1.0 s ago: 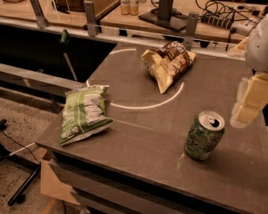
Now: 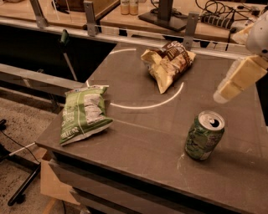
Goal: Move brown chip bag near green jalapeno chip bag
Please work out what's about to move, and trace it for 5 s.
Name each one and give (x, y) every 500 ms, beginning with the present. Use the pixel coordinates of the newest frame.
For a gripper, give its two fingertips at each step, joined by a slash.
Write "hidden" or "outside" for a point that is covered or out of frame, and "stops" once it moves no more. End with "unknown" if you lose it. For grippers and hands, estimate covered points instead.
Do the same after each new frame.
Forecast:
brown chip bag: (168, 64) (168, 64) (168, 64) (168, 64) (168, 64) (168, 64) (168, 64) (167, 64) (165, 64) (162, 61) (160, 57)
robot gripper: (218, 99)/(234, 38) (198, 82)/(228, 34) (187, 76)/(221, 34) (179, 77)/(213, 35) (171, 78)/(205, 37) (159, 77)/(191, 39) (149, 78)/(181, 42) (147, 77)/(173, 48) (149, 72)/(165, 55) (152, 67)/(159, 60) (154, 64)/(158, 58)

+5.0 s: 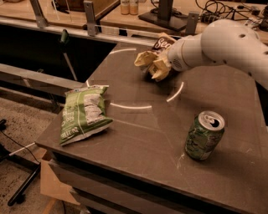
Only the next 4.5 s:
brown chip bag: (160, 57) (155, 58) (149, 65) (142, 85) (133, 97) (128, 106) (129, 109) stops
robot gripper: (154, 64)/(158, 58) (151, 57)/(154, 52) (148, 62)/(149, 56) (146, 84)/(143, 78) (141, 99)/(136, 92) (138, 114)/(128, 100) (147, 122)/(126, 83) (157, 116)/(131, 56) (159, 91)/(147, 27) (162, 84)/(160, 15)

